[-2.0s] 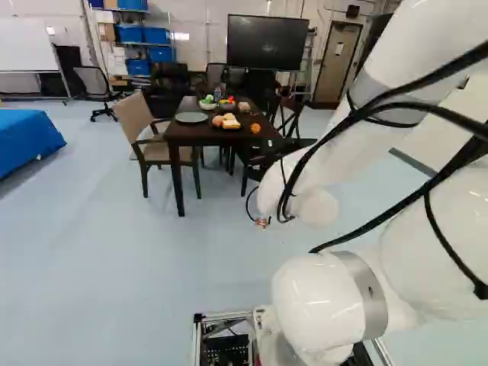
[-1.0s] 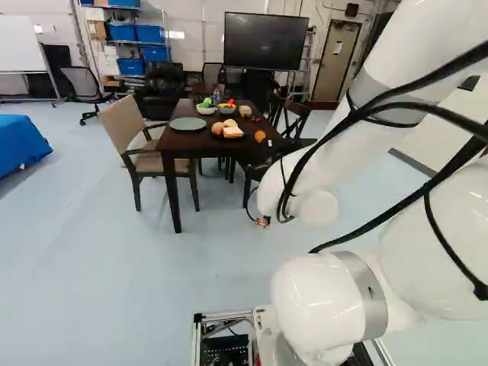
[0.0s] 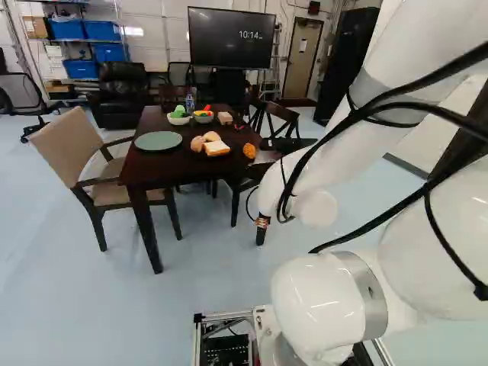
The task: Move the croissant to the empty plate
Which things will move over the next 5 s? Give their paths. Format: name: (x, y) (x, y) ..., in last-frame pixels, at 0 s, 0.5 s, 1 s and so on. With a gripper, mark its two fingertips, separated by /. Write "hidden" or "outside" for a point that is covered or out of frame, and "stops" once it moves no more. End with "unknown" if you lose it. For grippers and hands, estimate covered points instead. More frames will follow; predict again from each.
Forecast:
golden-brown croissant: (249, 151) (258, 158) (259, 160) (259, 160) hidden hidden (259, 160) stops
robot's right gripper: (252, 168)/(285, 168) (252, 168)/(285, 168) (252, 168)/(285, 168) (252, 165)/(284, 164) (250, 154)/(281, 153) (246, 146)/(277, 146) (245, 143)/(274, 143) (244, 145)/(272, 145) (248, 152)/(275, 154) stops

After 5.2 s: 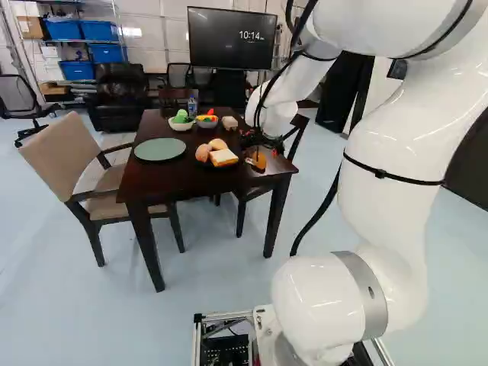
golden-brown croissant: (259, 160) (259, 160) (259, 160) (259, 160) (259, 160) (259, 160) (259, 160) (259, 160) (259, 160) (260, 158) (256, 148)
robot's right gripper: (246, 153)/(273, 155) (244, 155)/(271, 157) (249, 155)/(276, 156) (249, 158)/(275, 158) (247, 159)/(273, 158) (248, 159)/(272, 158) (251, 160)/(269, 159) (254, 161)/(266, 160) (254, 161)/(265, 160) (255, 159)/(265, 159) (252, 150)/(262, 149)

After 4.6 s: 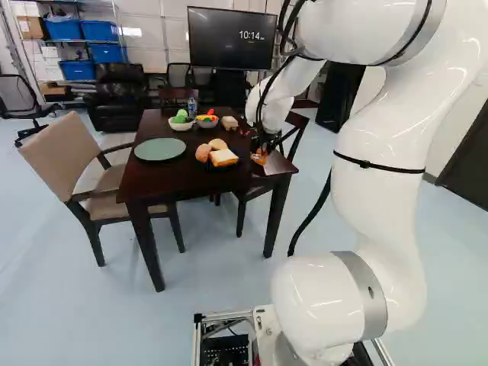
golden-brown croissant: (260, 156) (255, 146) (247, 139) (239, 133) (229, 128) (220, 124) (209, 125) (199, 125) (188, 125) (176, 124) (167, 125)
robot's right gripper: (255, 158)/(265, 157) (251, 148)/(261, 147) (244, 141)/(254, 140) (234, 135)/(244, 134) (225, 129)/(235, 128) (215, 127)/(225, 125) (204, 127)/(215, 126) (193, 127)/(204, 125) (182, 127)/(193, 125) (170, 126)/(181, 124) (160, 126)/(171, 123)

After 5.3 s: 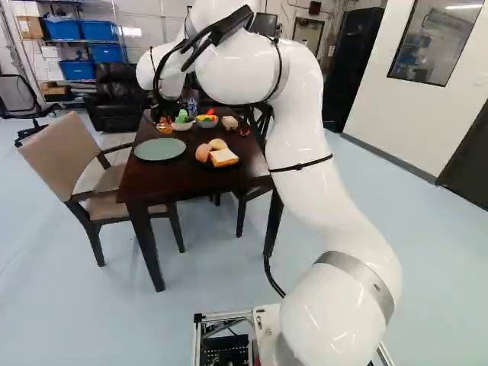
golden-brown croissant: (165, 127) (165, 133) (165, 139) (164, 144) (164, 149) stops
robot's right gripper: (158, 127)/(170, 125) (159, 135)/(170, 132) (159, 141)/(170, 138) (158, 145)/(169, 142) (158, 148)/(169, 145) (150, 148)/(177, 141) (150, 148)/(177, 141) (149, 143)/(177, 136) (147, 137)/(175, 130) (145, 130)/(174, 124) (144, 126)/(173, 119)

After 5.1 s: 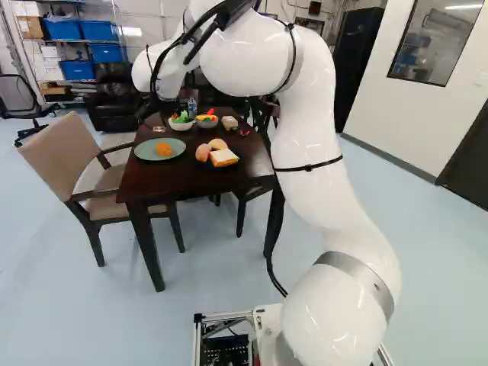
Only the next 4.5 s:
robot's right gripper: (144, 126)/(173, 119) (147, 126)/(176, 120) (155, 126)/(183, 120) (168, 126)/(196, 122) (186, 129)/(214, 125) (207, 136)/(235, 133) (226, 146)/(255, 144) (239, 155)/(270, 154) (247, 163)/(279, 162) (251, 167)/(284, 167)

